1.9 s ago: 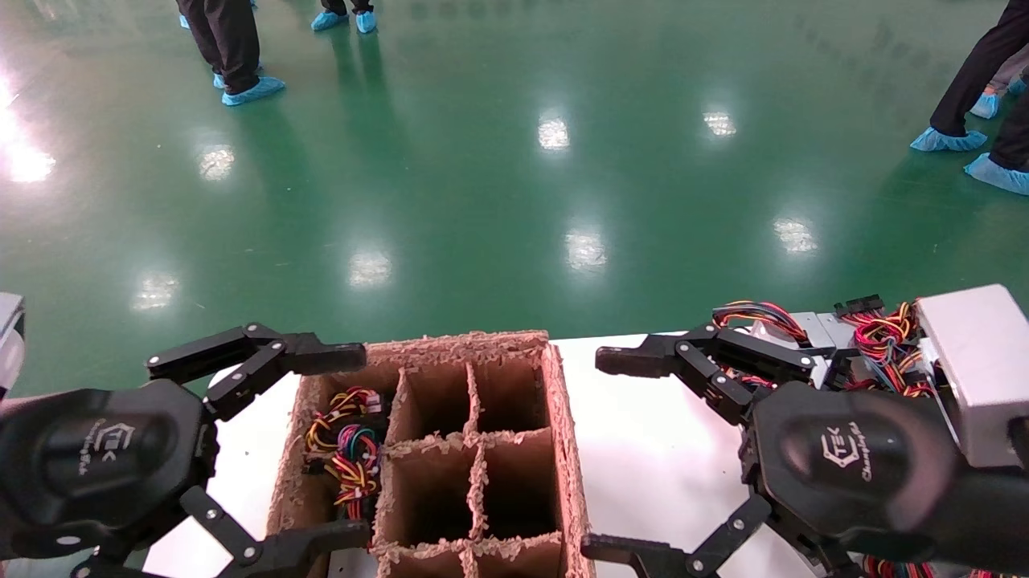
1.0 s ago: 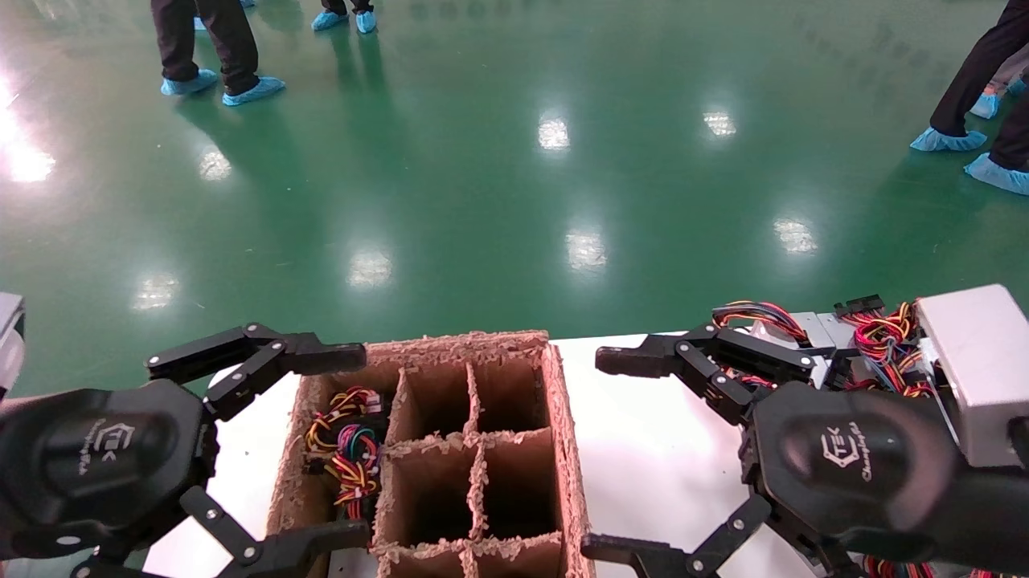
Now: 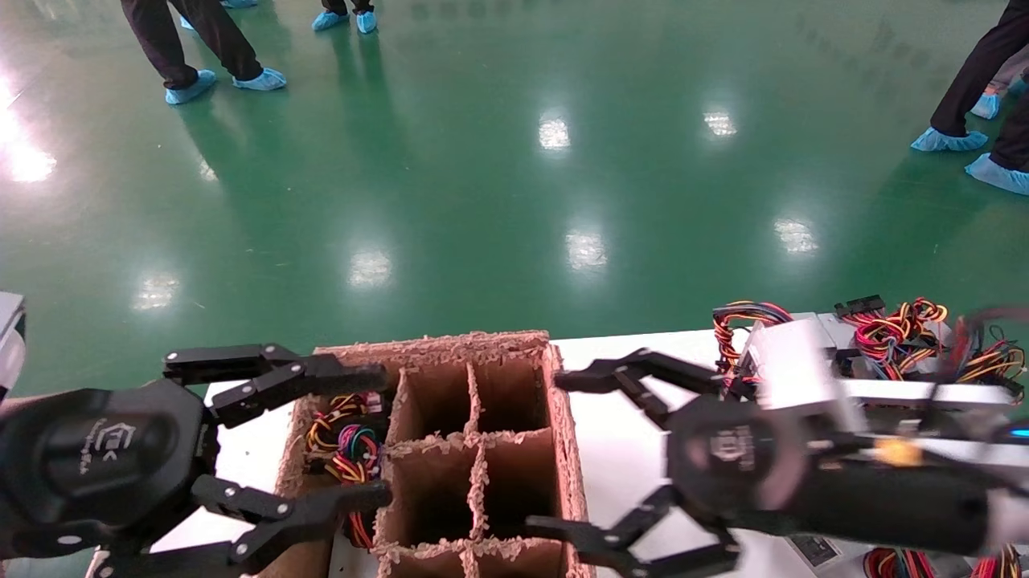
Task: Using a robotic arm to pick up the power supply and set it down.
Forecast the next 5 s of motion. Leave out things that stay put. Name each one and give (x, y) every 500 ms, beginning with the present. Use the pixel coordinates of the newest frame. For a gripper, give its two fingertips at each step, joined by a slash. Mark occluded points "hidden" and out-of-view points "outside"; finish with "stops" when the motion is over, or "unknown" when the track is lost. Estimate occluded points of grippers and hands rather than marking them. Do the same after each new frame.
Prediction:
robot's left gripper: (380, 504)/(379, 382) (393, 464)/(392, 412) (395, 443)/(395, 431) stops
robot's right gripper: (547, 514)/(563, 400) (447, 518)/(469, 416) (377, 489)/(403, 399) (343, 496)/(369, 409) (340, 507)/(363, 427) (341, 492)/(357, 440) (345, 477)/(350, 458) (351, 472)/(354, 463) (358, 480)/(361, 469) (358, 490)/(367, 460) (350, 518)/(367, 453)

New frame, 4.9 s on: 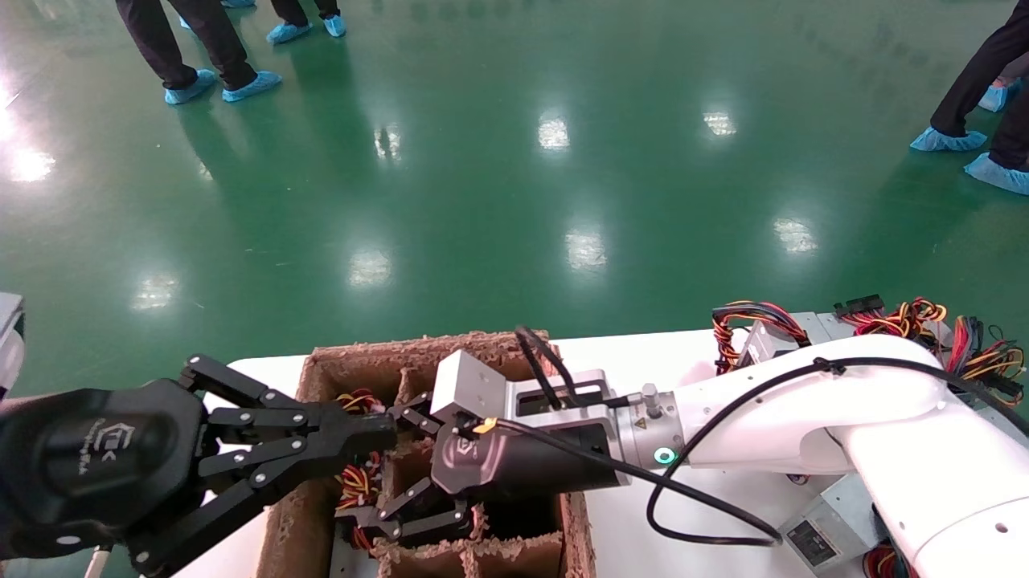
grey power supply with coloured cables: (354, 536) (354, 536) (354, 536) (353, 537) (346, 534) (342, 506) (349, 442) (452, 290) (603, 253) (670, 328) (678, 362)
robot's right gripper: (351, 513)/(367, 454) (347, 525)/(365, 455) (343, 514)/(354, 469) (338, 506)/(342, 488) (330, 489)/(334, 475) (349, 421)/(353, 408) (384, 307)/(389, 297) (455, 91)/(460, 86) (642, 85)/(646, 83) (700, 212)/(704, 210) (707, 264)/(710, 263)

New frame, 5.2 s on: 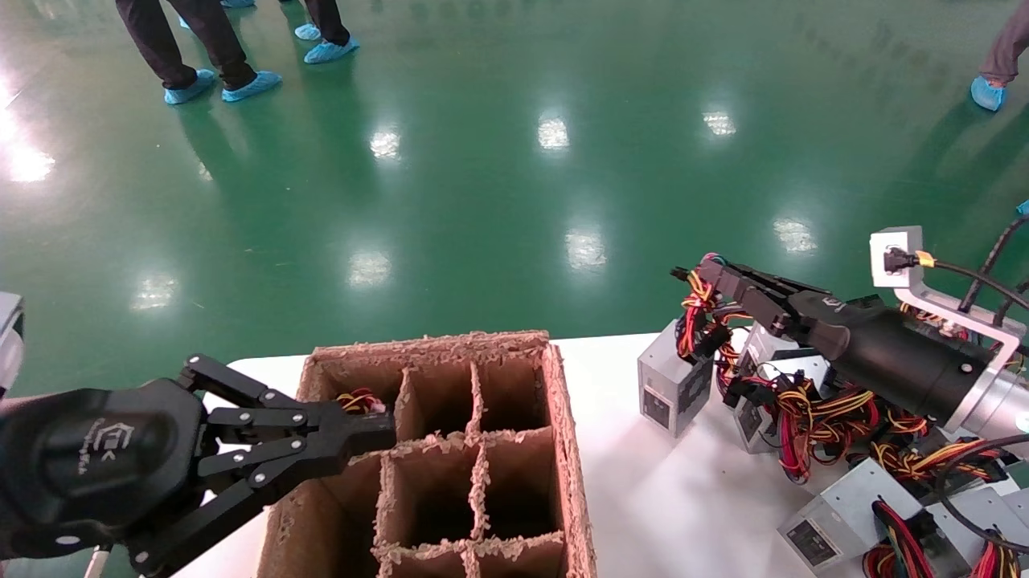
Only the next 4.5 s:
grey power supply with coloured cables: (679, 364) (705, 364) (717, 365) (721, 367) stops
robot's right gripper: (719, 269)/(722, 267) (757, 266)/(760, 266) (780, 269)/(784, 268) (796, 282)/(800, 282) (813, 286)/(820, 285) (831, 265)/(853, 261) (814, 238)/(855, 222) (767, 237)/(808, 202) (709, 282)/(741, 221) (645, 406)/(663, 302)

